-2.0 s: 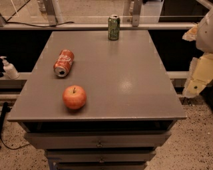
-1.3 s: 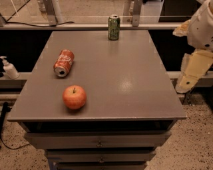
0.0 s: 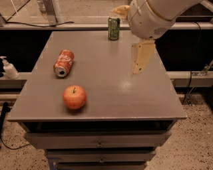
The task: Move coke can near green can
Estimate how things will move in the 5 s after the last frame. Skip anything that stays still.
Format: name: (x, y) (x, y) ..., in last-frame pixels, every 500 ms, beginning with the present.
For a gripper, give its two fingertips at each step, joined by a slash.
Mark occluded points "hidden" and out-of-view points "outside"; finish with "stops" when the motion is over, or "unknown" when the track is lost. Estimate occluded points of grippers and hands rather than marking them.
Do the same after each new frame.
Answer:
red coke can: (64, 63) (64, 63) (64, 63) (64, 63) (64, 63) (63, 63) (59, 62) (56, 62) (54, 61) (58, 60) (57, 59)
robot gripper with yellow fingers: (111, 13)/(135, 74) (100, 18)/(130, 74) (70, 31)/(117, 72) (47, 54)/(98, 73) (34, 67)/(84, 74) (23, 70)/(74, 73) (17, 71)/(68, 70) (20, 65)/(68, 62) (28, 60)/(71, 56) (42, 59)/(69, 58) (45, 57)/(67, 58)

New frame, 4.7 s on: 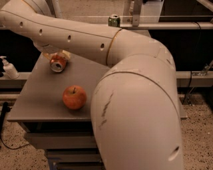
red coke can: (59, 59) (56, 58) (53, 54) (50, 49) (54, 48) (66, 45) (88, 35) (106, 31) (111, 31) (122, 30) (126, 29)
robot gripper with yellow fingers: (47, 58)/(69, 58) (44, 56)/(66, 57) (40, 51)/(63, 53) (37, 45)/(61, 48) (42, 43)/(65, 47) (56, 39)/(77, 44) (79, 28)/(99, 33) (98, 24)/(116, 30) (103, 23)/(122, 30) (116, 22)/(133, 31) (121, 21)/(135, 32)

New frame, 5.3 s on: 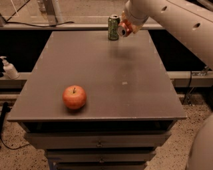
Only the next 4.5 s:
red coke can: (126, 28) (126, 31) (125, 35) (124, 37) (123, 38) (121, 38) (120, 37) (116, 40) stops
robot gripper with yellow fingers: (122, 19)/(134, 33) (122, 23)/(133, 37) (122, 27)/(132, 41) (121, 29)/(131, 43) (119, 30)/(129, 44) (117, 29)/(127, 44) (116, 28)/(126, 42) (111, 16)/(134, 49) (114, 14)/(135, 47) (131, 3)/(148, 40)

